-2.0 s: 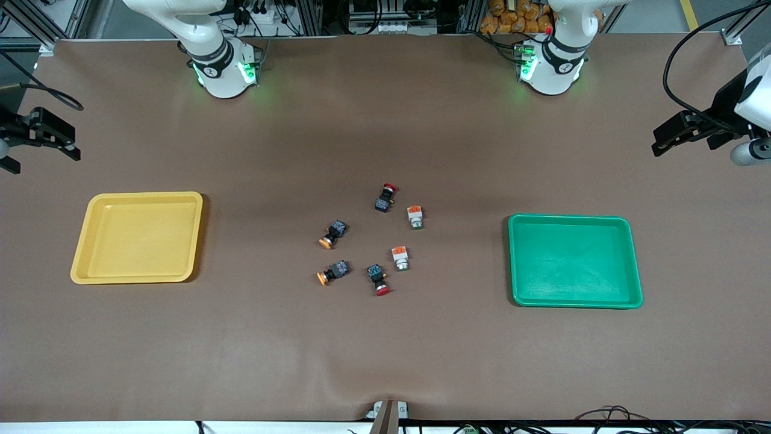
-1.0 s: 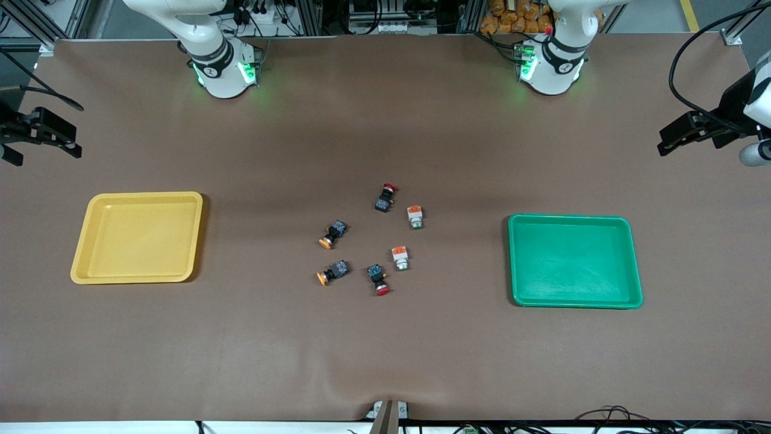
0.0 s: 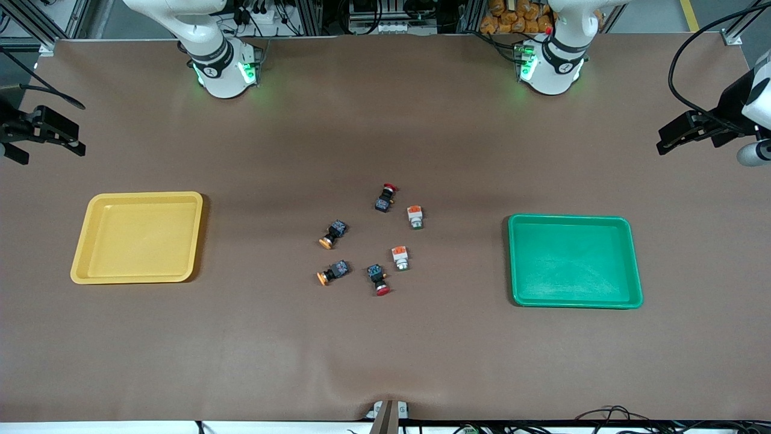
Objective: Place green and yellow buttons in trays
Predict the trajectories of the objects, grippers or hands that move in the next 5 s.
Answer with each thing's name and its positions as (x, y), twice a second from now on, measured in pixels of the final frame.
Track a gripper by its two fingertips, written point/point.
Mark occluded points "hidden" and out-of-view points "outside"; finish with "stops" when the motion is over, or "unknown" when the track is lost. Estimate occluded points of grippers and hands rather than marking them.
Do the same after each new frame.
robot's left gripper: (661, 152)/(711, 144) (656, 155)/(705, 148) (637, 158)/(686, 153) (579, 169)/(625, 168) (507, 177)/(549, 173) (466, 178)/(505, 173) (422, 188)/(456, 181) (402, 199)/(433, 191) (401, 210)/(430, 201) (405, 215)/(427, 209) (415, 221)/(427, 217)
robot's right gripper: (30, 160)/(82, 151) (31, 158)/(83, 150) (32, 158)/(84, 150) (33, 157)/(84, 149) (33, 157)/(84, 149) (34, 157)/(84, 149) (66, 178)/(111, 170) (94, 192)/(135, 184) (149, 206)/(185, 209) (207, 217)/(241, 231) (259, 225)/(288, 244)

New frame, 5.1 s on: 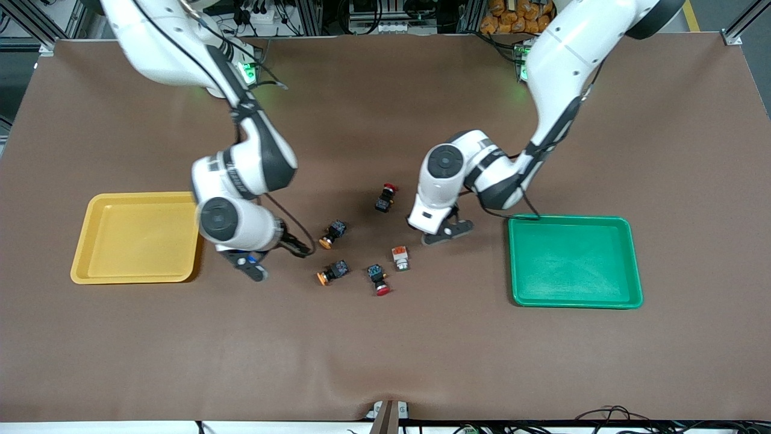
black button with yellow cap: (333, 234) (333, 234) (333, 234) (319, 232) (272, 231) (209, 230) (147, 227) (144, 228) (152, 229) (153, 229) hidden
robot's left gripper: (423, 228)/(435, 224) (487, 247)/(501, 242) (562, 250)/(577, 246) (610, 248)/(625, 246) (602, 253)/(617, 252) (592, 255)/(615, 254) (570, 259)/(602, 256) (518, 259)/(550, 251) (446, 252)/(479, 243) (415, 254)/(447, 244) (402, 257)/(434, 249)
robot's right gripper: (275, 227)/(302, 247) (308, 226)/(332, 246) (323, 224)/(341, 239) (320, 229)/(330, 238) (260, 229)/(273, 236) (198, 233)/(212, 237) (140, 227)/(153, 228) (134, 228)/(147, 229) (132, 226)/(158, 227) (144, 226)/(174, 230) (207, 230)/(234, 245)

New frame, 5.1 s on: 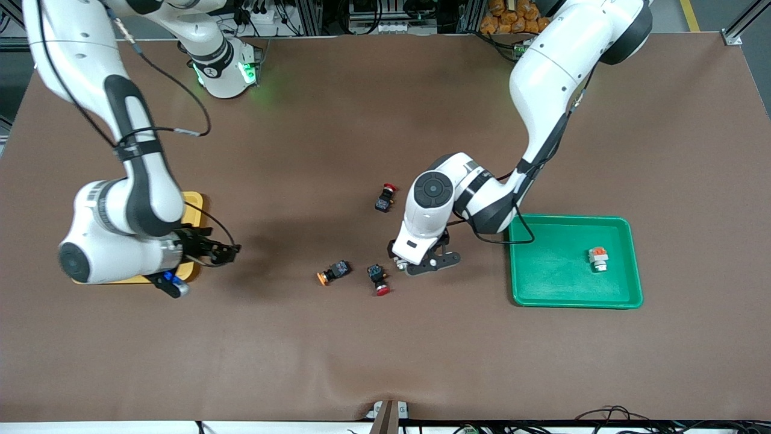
white and orange green-capped button: (400, 257) hidden hidden hidden hidden hidden hidden hidden hidden (570, 259) (569, 259)
black button with yellow cap: (333, 272) (333, 272) (333, 272) (333, 271) (328, 267) (296, 255) (264, 243) (227, 239) (189, 235) (168, 233) (169, 233)
robot's left gripper: (400, 257)/(431, 249) (390, 256)/(420, 248) (394, 256)/(415, 251) (401, 261)/(415, 258) (461, 271)/(476, 268) (524, 261)/(539, 261) (538, 255)/(553, 255) (553, 255)/(568, 255) (564, 255)/(579, 255) (566, 256)/(582, 256) (571, 256)/(607, 256)
robot's right gripper: (214, 231)/(240, 248) (282, 243)/(302, 268) (307, 255)/(322, 280) (317, 257)/(333, 282) (326, 266)/(333, 276) (312, 255)/(319, 264) (258, 246)/(268, 252) (198, 239)/(208, 243) (152, 237)/(163, 240) (164, 237)/(175, 239) (165, 238)/(176, 240)

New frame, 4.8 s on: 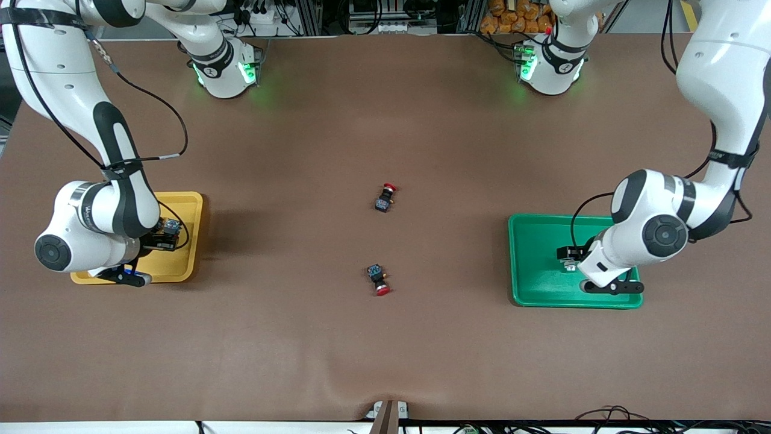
robot's left gripper: (565, 257)/(597, 257) (590, 254)/(628, 252) (630, 235)/(674, 229) (675, 205)/(724, 195) (682, 168)/(735, 161) (677, 144)/(726, 139) stops
robot's right gripper: (165, 237)/(176, 239) (162, 240)/(177, 243) (150, 242)/(181, 247) (146, 233)/(181, 236) (125, 205)/(164, 205) (82, 175)/(126, 171) (63, 154)/(113, 150) (71, 144)/(120, 139) (62, 144)/(112, 137) stops

